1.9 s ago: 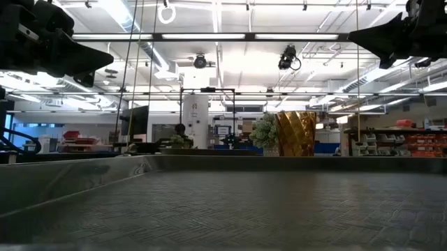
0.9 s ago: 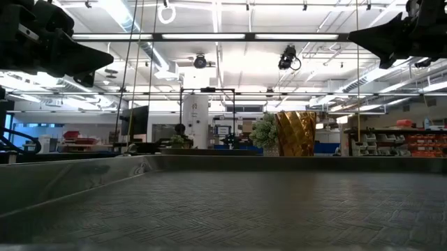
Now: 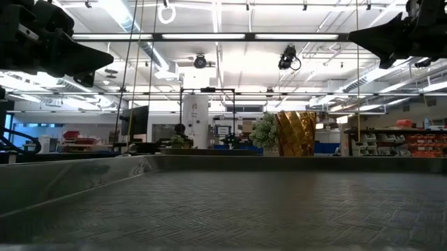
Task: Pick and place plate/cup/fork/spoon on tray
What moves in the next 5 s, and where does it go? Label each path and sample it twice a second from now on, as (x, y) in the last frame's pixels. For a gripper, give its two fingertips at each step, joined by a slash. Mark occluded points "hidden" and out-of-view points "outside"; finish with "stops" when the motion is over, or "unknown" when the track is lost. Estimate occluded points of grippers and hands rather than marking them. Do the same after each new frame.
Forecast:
robot's left gripper: (113, 60)/(111, 58) (112, 59)/(110, 56) (119, 34)/(118, 32) (152, 52)/(152, 48) (207, 61)/(208, 58) (241, 103)/(246, 97) (258, 103)/(265, 99) (264, 82)/(271, 77) (270, 97)/(278, 92) (279, 92)/(282, 91) (274, 105)/(282, 103)
robot's right gripper: (349, 37)/(349, 37) (350, 36)/(349, 36) (350, 31)/(350, 32) (344, 42)/(343, 43) (334, 71)/(335, 71) (337, 101)/(337, 101) (339, 115)/(339, 115) (330, 108)/(330, 108) (328, 116)/(328, 116) (326, 108)/(326, 108) (329, 111)/(329, 111)

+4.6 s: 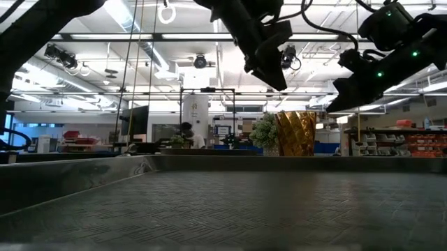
amber faceted cup: (295, 136) (295, 136) (294, 136) (293, 136) (289, 134) (323, 123) (357, 112) (383, 105) (381, 115) (379, 124) (379, 126)
robot's left gripper: (280, 90)/(284, 89) (274, 108)/(282, 106) (274, 119)/(285, 116) (274, 121)/(281, 120) (278, 120)/(279, 120) (284, 98)/(284, 98) (316, 78)/(317, 77) (358, 95)/(359, 95) (352, 99)/(356, 97) (346, 94)/(359, 88) (323, 69)/(329, 62)
robot's right gripper: (327, 109)/(327, 109) (329, 112)/(329, 112) (328, 112)/(328, 112) (327, 112)/(327, 112) (328, 112)/(328, 112) (338, 104)/(338, 104) (350, 94)/(351, 94) (347, 95)/(347, 95) stops

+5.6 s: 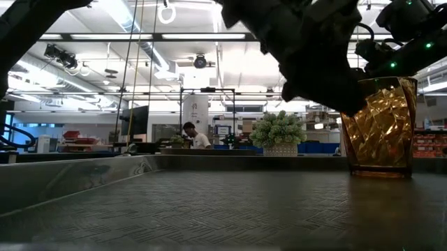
amber faceted cup: (379, 126) (388, 127) (400, 129) stops
robot's left gripper: (354, 114)/(362, 107) (364, 122)/(369, 119) (374, 106)/(378, 104) (309, 121)/(309, 121) (261, 115)/(261, 115) (252, 106)/(252, 106) (227, 83)/(227, 83) (200, 75)/(200, 75) (188, 81)/(188, 81) (174, 108)/(178, 105) (163, 122)/(169, 118)
robot's right gripper: (344, 96)/(344, 96) (343, 96)/(343, 96) (343, 96)/(343, 96) (343, 97)/(343, 97) (328, 71)/(328, 71) (324, 63)/(324, 63) (307, 77)/(307, 77) (276, 64)/(276, 64) (263, 65)/(263, 65) (267, 74)/(267, 74) (267, 73)/(267, 73)

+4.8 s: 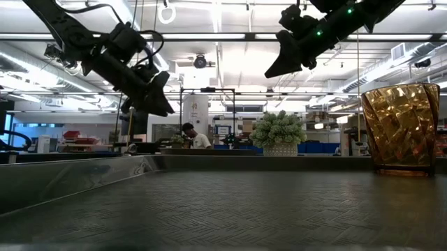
dark round plate: (209, 153) (209, 153) (209, 153) (209, 153) (207, 153) (199, 153) (202, 144) (219, 125) (252, 116) (296, 132) (341, 148)
robot's left gripper: (168, 115)/(174, 112) (163, 137)/(168, 133) (156, 143)/(165, 139) (156, 149)/(165, 147) (158, 153)/(165, 151) (161, 152)/(162, 152) (175, 143)/(175, 143) (192, 127)/(192, 127) (214, 112)/(215, 112) (249, 125)/(250, 125) (285, 143)/(286, 142)
robot's right gripper: (267, 74)/(268, 74) (265, 70)/(265, 70) (264, 68)/(264, 68) (262, 65)/(262, 65) (261, 62)/(261, 62) (261, 62)/(261, 63) (261, 62)/(261, 62) (275, 56)/(275, 56) (286, 58)/(286, 58) (293, 62)/(294, 62) (296, 56)/(296, 56)

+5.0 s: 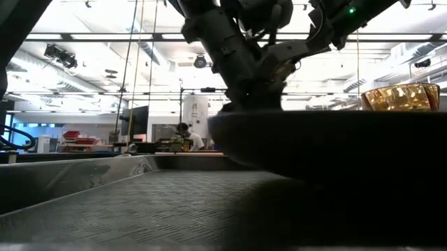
dark round plate: (341, 148) (365, 150) (376, 159) (391, 164) (401, 163) stops
robot's left gripper: (285, 143)/(286, 142) (292, 143)/(293, 143) (307, 147)/(308, 146) (325, 141)/(326, 140) (335, 150)/(343, 145) (315, 122)/(327, 116) (211, 125)/(217, 128) (186, 102)/(188, 107) (178, 103)/(179, 103) (162, 117)/(162, 117) (134, 136)/(135, 136)
robot's right gripper: (296, 56)/(296, 56) (294, 53)/(294, 53) (294, 51)/(294, 51) (293, 50)/(293, 50) (293, 50)/(293, 50) (294, 51)/(294, 51) (295, 44)/(295, 44) (304, 34)/(304, 34) (309, 44)/(309, 44) (326, 41)/(326, 41) (326, 40)/(326, 40)

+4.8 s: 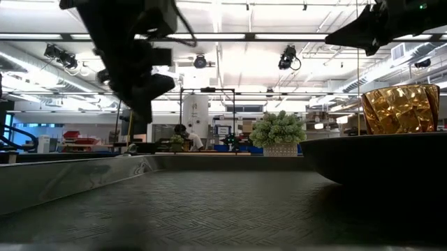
fork with orange handle: hidden hidden hidden hidden hidden hidden hidden hidden (126, 156) (150, 130) (182, 141)
robot's left gripper: (150, 123)/(151, 123) (128, 146)/(139, 145) (122, 148)/(136, 147) (120, 164)/(133, 163) (110, 161)/(124, 162) (113, 170)/(127, 171) (119, 173)/(120, 173) (124, 164)/(126, 164) (131, 160)/(133, 160) (160, 129)/(163, 129) (201, 131)/(204, 130)
robot's right gripper: (326, 41)/(326, 41) (326, 37)/(326, 37) (330, 33)/(330, 33) stops

